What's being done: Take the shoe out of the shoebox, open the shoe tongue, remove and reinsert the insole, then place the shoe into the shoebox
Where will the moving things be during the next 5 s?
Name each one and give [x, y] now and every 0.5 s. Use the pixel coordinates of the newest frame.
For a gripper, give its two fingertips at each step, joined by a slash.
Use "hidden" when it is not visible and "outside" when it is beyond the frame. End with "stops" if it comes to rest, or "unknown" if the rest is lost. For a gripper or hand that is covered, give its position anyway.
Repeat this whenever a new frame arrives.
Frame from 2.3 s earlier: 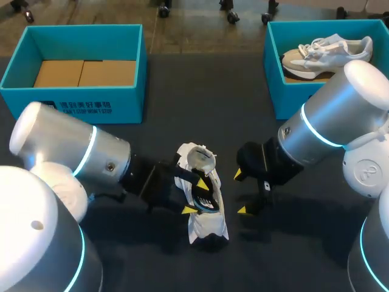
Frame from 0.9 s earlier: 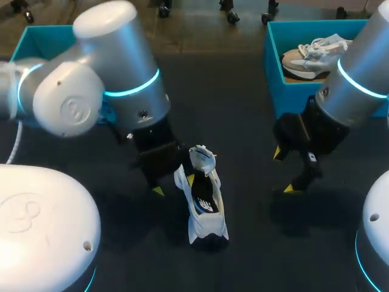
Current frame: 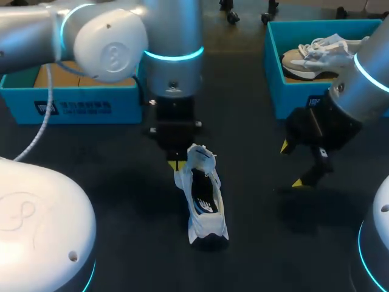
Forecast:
robot's left gripper: [177, 168]/[176, 168] [179, 174]/[178, 174] [199, 179]/[199, 179] [200, 182]/[199, 182] [193, 189]/[192, 189] [200, 196]/[200, 196] [195, 208]/[194, 208] [198, 209]/[198, 209] [201, 206]/[200, 206] [205, 203]/[204, 203] [207, 207]/[206, 206]

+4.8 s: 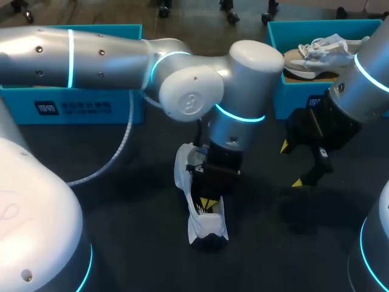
robot's left gripper: [205, 206]/[205, 206] [201, 205]/[200, 205] [189, 207]/[189, 207] [192, 208]/[191, 208] [197, 210]/[196, 209] [194, 201]/[193, 201] [191, 203]/[191, 203] [194, 209]/[194, 209] [199, 208]/[199, 208] [189, 205]/[188, 205] [187, 209]/[186, 209]

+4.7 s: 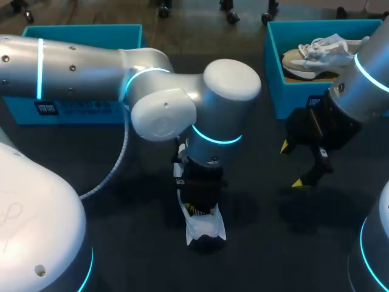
robot's left gripper: [188, 207]/[188, 207] [192, 210]/[191, 210] [192, 211]/[191, 211] [200, 213]/[199, 213] [203, 223]/[202, 223] [203, 217]/[202, 217] [205, 220]/[205, 220] [204, 211]/[204, 211] [202, 200]/[202, 200] [209, 203]/[191, 204] [217, 195]/[183, 199]

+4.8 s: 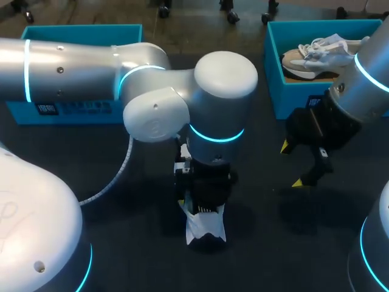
robot's left gripper: [216, 200]/[184, 203] [215, 190]/[181, 194] [214, 175]/[181, 181] [207, 151]/[174, 158] [197, 137]/[179, 140] [202, 148]/[188, 150] [199, 170]/[189, 171] [203, 169]/[193, 170] [198, 187]/[193, 187] [196, 192]/[188, 193] [201, 186]/[186, 190]

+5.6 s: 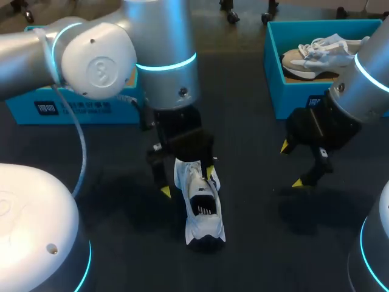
white sneaker with black logo: [199, 197] [199, 197] [199, 197] [199, 197] [199, 197] [199, 197] [199, 197] [199, 195] [195, 173] [178, 114] [165, 73]
robot's left gripper: [203, 178]/[170, 194] [205, 183]/[183, 203] [204, 186]/[198, 210] [202, 203]/[203, 233] [204, 215]/[209, 247] [206, 221]/[211, 252] [206, 224]/[212, 254] [207, 239]/[209, 247] [206, 220]/[207, 226] [185, 152]/[185, 157] [162, 96]/[162, 100]

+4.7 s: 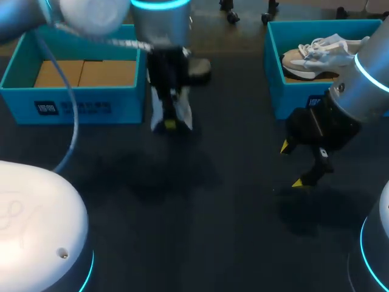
white sneaker with black logo: [169, 89] [163, 63] [141, 48] [119, 34] [97, 20] [72, 23] [47, 26] [48, 29] [55, 33] [59, 40] [62, 48]
robot's left gripper: [173, 126]/[173, 131] [160, 92]/[160, 96] [147, 71]/[146, 75] [88, 40]/[87, 44] [81, 41]/[79, 44] [28, 42]/[25, 45] [11, 48]/[6, 50] [6, 44]/[0, 46] [2, 44]/outside [11, 55]/[4, 54] [16, 58]/[10, 57]

